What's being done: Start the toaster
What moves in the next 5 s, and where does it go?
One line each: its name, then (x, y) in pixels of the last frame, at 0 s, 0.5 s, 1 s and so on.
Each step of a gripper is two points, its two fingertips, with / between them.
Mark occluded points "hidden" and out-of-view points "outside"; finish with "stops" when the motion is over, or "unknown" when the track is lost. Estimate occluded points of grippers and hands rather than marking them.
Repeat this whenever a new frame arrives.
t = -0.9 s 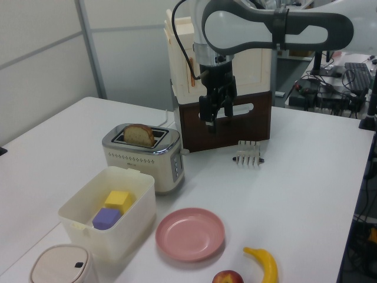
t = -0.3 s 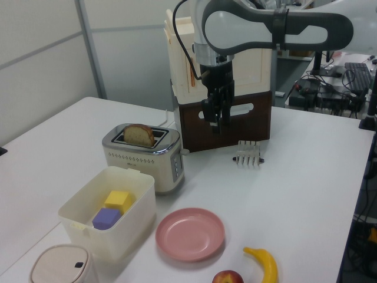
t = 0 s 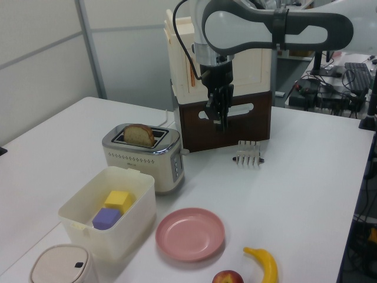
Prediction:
toaster lever: (185, 152) (185, 152) (185, 152) (185, 152) (185, 152) (185, 158) (186, 165) (186, 166) (186, 166) (186, 165) (185, 157)
slice of bread: (139, 138) (139, 138) (139, 138) (139, 138) (139, 138) (140, 143) (141, 147) (141, 149) (141, 149) (141, 148) (140, 142)
gripper: (224, 126)/(220, 130) (221, 129)/(221, 129) (210, 125)/(210, 126) (196, 133)/(196, 133) (189, 146)/(189, 146) (190, 156)/(190, 156) (191, 165)/(190, 165) (191, 165)/(190, 165) (191, 165)/(190, 165) (190, 164)/(190, 164) (186, 153)/(186, 153)

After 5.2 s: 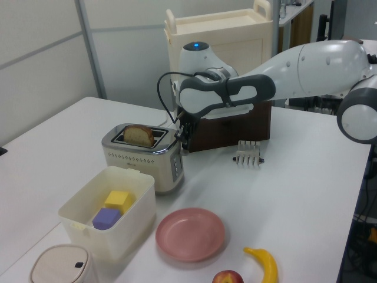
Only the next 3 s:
gripper: (186, 147)/(186, 147) (191, 137)/(191, 137) (204, 126)/(204, 126) (223, 114)/(221, 116) (231, 104)/(219, 118) (232, 103)/(219, 118) unknown

